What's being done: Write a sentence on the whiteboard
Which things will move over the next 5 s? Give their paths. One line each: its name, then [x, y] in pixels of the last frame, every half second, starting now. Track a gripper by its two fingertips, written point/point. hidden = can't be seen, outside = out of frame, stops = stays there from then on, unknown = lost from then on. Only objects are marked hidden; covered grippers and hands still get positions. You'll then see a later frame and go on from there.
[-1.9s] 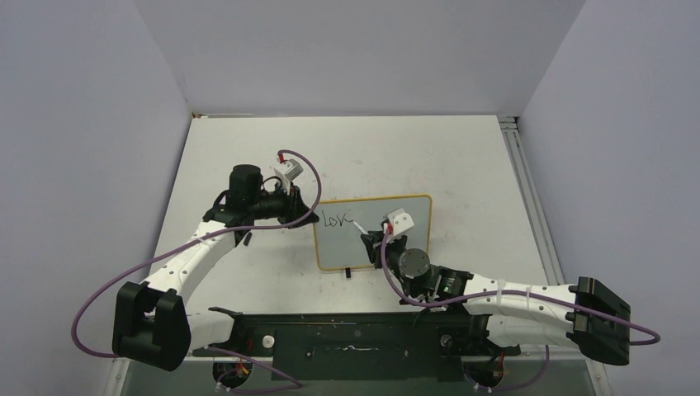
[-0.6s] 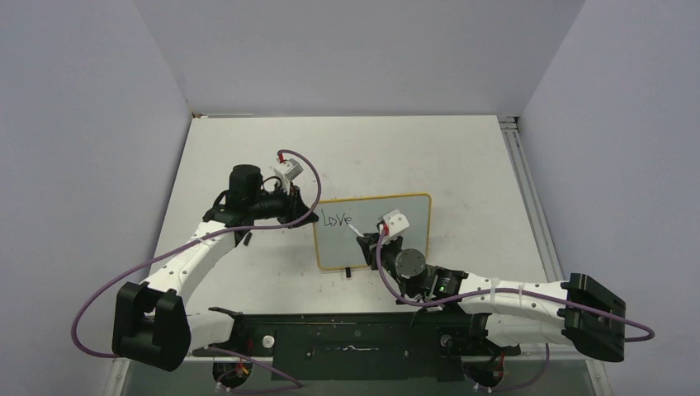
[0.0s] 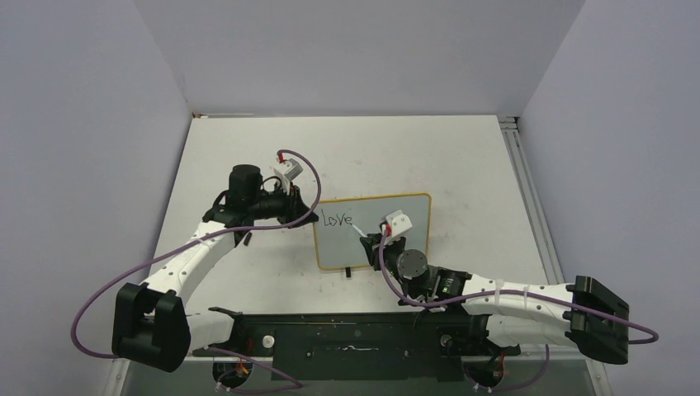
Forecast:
white marker pen: [364, 235] [369, 233] [376, 226] [377, 226] [373, 228] [374, 235] [374, 230] [377, 227] [380, 230] stops
robot's right gripper: [363, 237]/[367, 234] [367, 235]/[372, 232] [376, 226]/[381, 224] [375, 227]/[379, 224] [372, 229]/[376, 227] [373, 236]/[377, 234] [373, 232]/[377, 230] [376, 227]/[380, 225] [379, 231]/[384, 229] stops

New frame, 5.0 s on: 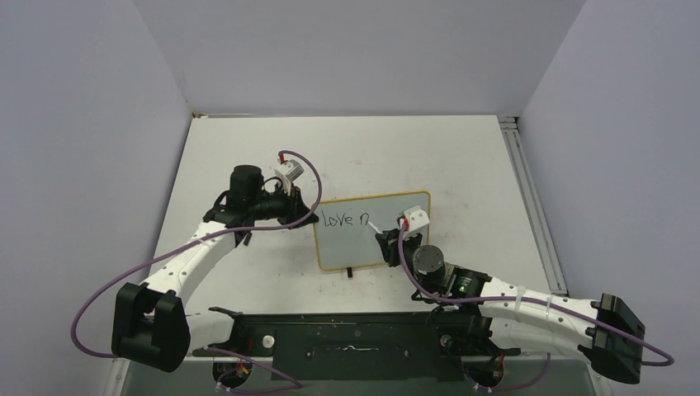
white marker pen: [380, 233] [382, 228] [384, 228] [387, 234] [389, 235] [391, 230] stops
robot's right gripper: [378, 233]/[383, 231] [381, 229]/[385, 227] [383, 229]/[387, 227] [385, 237]/[390, 235] [387, 236]/[391, 234] [391, 230]/[396, 229] stops

